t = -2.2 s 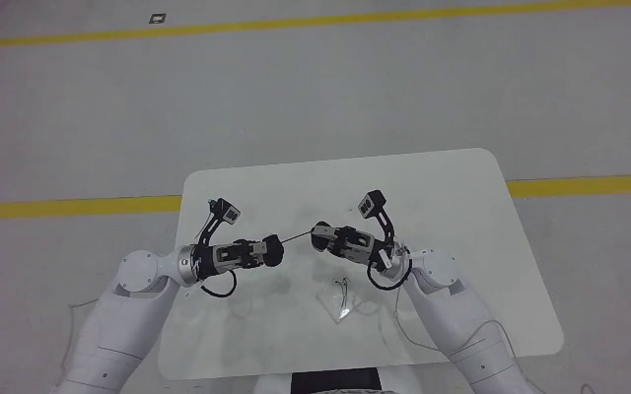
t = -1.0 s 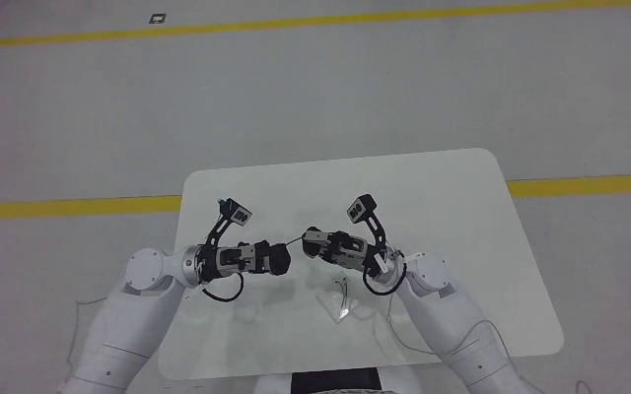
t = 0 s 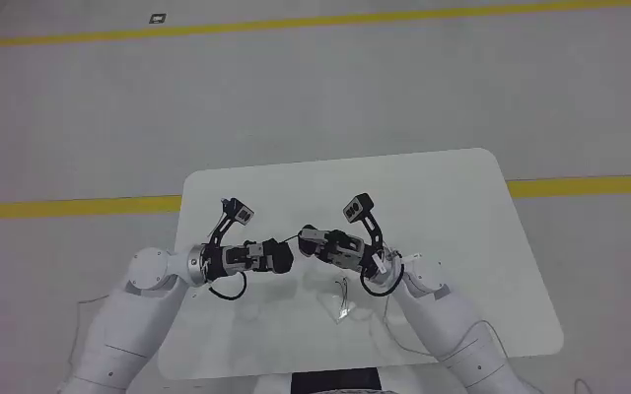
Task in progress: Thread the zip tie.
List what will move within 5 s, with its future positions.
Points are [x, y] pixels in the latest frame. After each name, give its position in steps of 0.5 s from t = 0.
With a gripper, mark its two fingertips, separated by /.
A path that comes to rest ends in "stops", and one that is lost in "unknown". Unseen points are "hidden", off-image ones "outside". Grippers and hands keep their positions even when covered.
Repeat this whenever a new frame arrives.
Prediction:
black zip tie: [285, 240] [284, 242] [283, 250] [281, 251] [280, 252] [279, 253] [278, 253] [276, 253] [273, 253] [263, 250] [252, 246]
robot's left gripper: [291, 257]/[274, 246] [290, 253]/[274, 243] [293, 251]/[286, 246] [293, 252]/[290, 249] [292, 253]/[292, 252] [292, 253]/[291, 252] [292, 252]/[291, 252] [289, 252]/[288, 252] [288, 254]/[288, 254] [266, 244]/[266, 244] [264, 243]/[264, 243]
robot's right gripper: [298, 233]/[298, 234] [298, 236]/[298, 236] [297, 246]/[297, 246] [296, 247]/[296, 247] [295, 248]/[295, 248] [295, 248]/[295, 249] [294, 249]/[294, 249] [299, 240]/[299, 246] [319, 225]/[313, 248] stops

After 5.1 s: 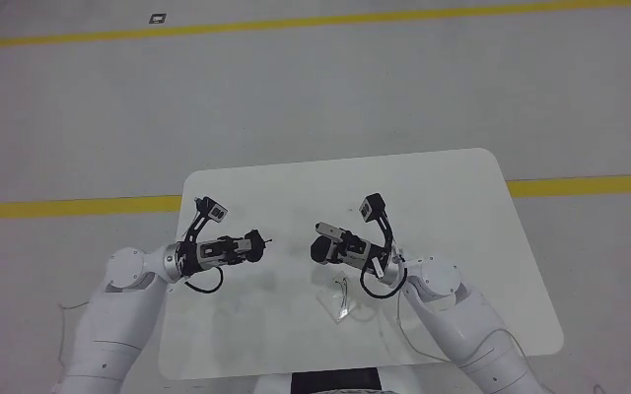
robot's right gripper: [319, 225]/[313, 248] [314, 231]/[319, 249] [311, 271]/[352, 267] [310, 274]/[353, 269] [310, 274]/[353, 269] [309, 290]/[357, 277] [310, 293]/[359, 277] [306, 303]/[357, 281] [303, 305]/[354, 283] stops

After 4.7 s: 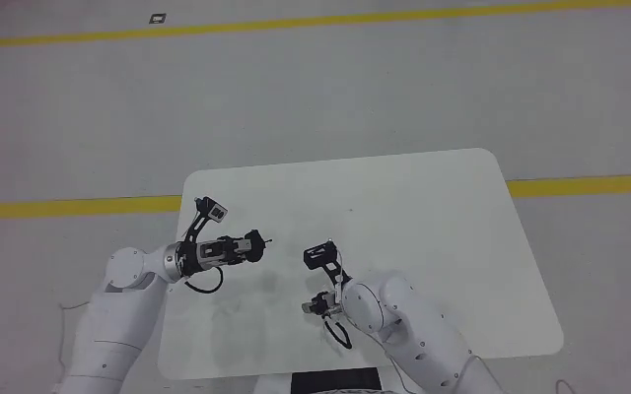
robot's right gripper: [300, 309]/[351, 287] [302, 304]/[352, 284] [315, 297]/[355, 284] [333, 291]/[337, 289] [333, 292]/[340, 290] [333, 293]/[343, 290] [335, 294]/[344, 291] [334, 294]/[344, 291] [336, 293]/[340, 292] stops

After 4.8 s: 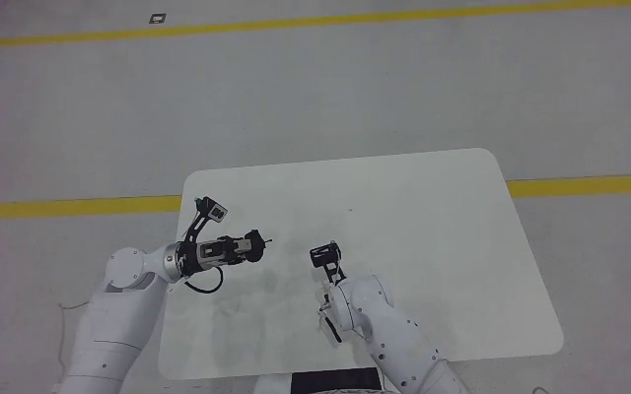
black zip tie: hidden hidden hidden hidden hidden hidden hidden hidden hidden [321, 280] [312, 261]
robot's right gripper: [337, 292]/[338, 291] [327, 297]/[348, 290] [335, 294]/[339, 292] [337, 291]/[337, 291] [328, 297]/[342, 292] [325, 298]/[337, 293] [330, 292]/[332, 291] [332, 289]/[332, 289] [323, 283]/[324, 283] [321, 279]/[321, 279] [313, 255]/[313, 255]

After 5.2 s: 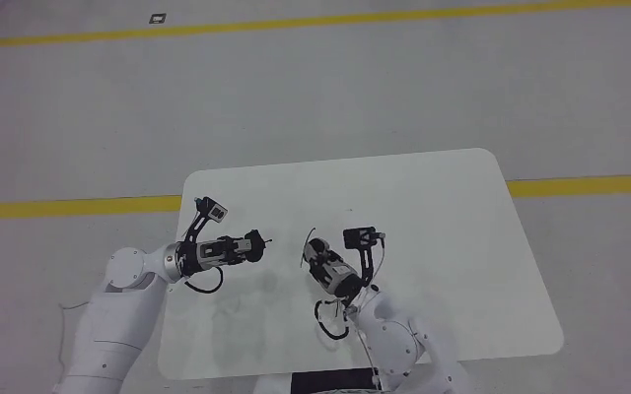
black zip tie: [305, 246] [302, 236] [301, 230] [296, 228] [291, 229] [290, 225] [289, 218] [287, 218] [283, 221] stops
robot's right gripper: [305, 245]/[305, 245] [302, 235]/[302, 235] [304, 231]/[304, 231] [289, 229]/[289, 228] [289, 228]/[290, 228] [292, 224]/[292, 224] [292, 215]/[293, 215] [285, 219]/[285, 219] [282, 221]/[282, 221] stops

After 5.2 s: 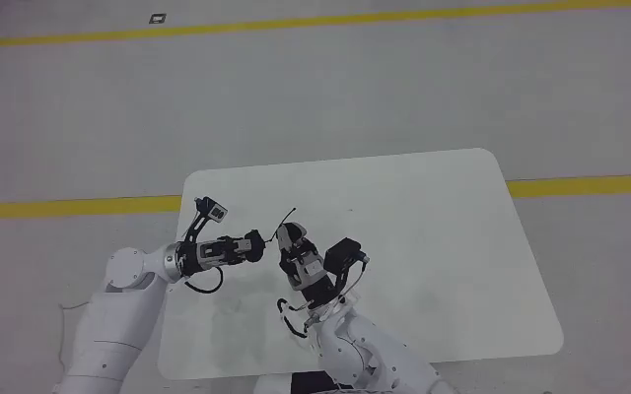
robot's right gripper: [280, 224]/[280, 224] [281, 223]/[281, 223] [281, 223]/[281, 223] [281, 223]/[281, 223] [281, 223]/[281, 223] [280, 225]/[280, 224] [282, 225]/[282, 224] [276, 228]/[276, 228] [274, 230]/[275, 230] [262, 236]/[291, 223] [276, 225]/[278, 224]

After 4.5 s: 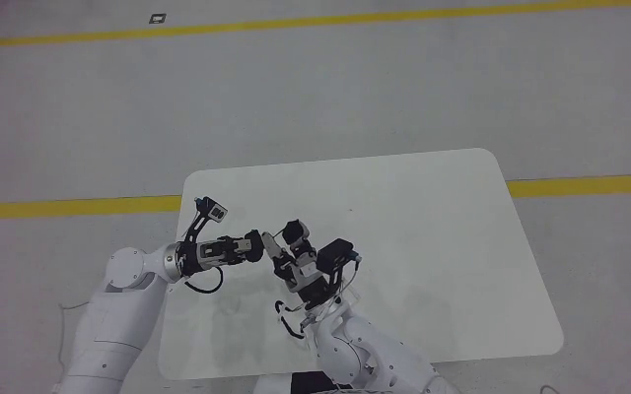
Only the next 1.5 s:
robot's right gripper: [262, 236]/[291, 223] [276, 225]/[278, 224] [276, 226]/[276, 226] [272, 227]/[273, 227]

